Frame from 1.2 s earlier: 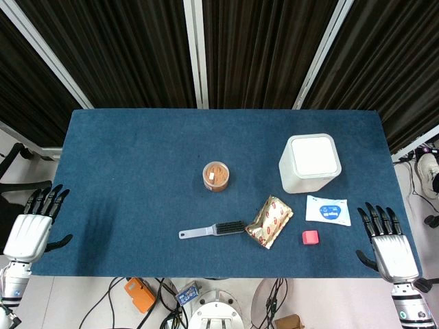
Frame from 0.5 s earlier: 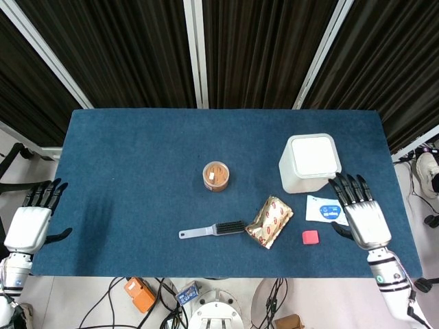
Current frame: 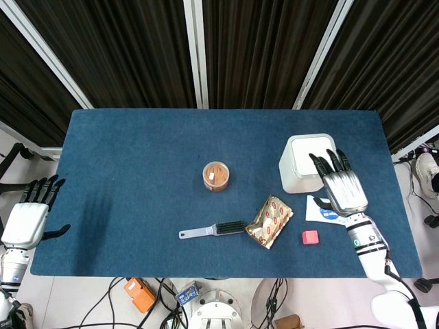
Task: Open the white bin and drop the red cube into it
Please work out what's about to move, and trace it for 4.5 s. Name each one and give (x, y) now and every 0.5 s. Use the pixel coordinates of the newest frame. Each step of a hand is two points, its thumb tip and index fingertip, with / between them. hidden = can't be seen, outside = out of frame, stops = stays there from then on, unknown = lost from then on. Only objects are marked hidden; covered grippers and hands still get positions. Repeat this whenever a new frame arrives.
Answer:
red cube: (310, 237) (310, 237) (310, 237) (310, 237) (310, 237) (311, 239) (314, 226) (331, 179) (325, 157) (314, 167)
right robot hand: (314, 198)/(310, 154) (312, 202)/(306, 160) (318, 207)/(312, 165) (325, 226)/(316, 187) (322, 254)/(309, 224) (316, 249)/(309, 227) (316, 234)/(312, 216) (331, 188)/(333, 169) (326, 166)/(328, 145) (333, 183)/(336, 141)

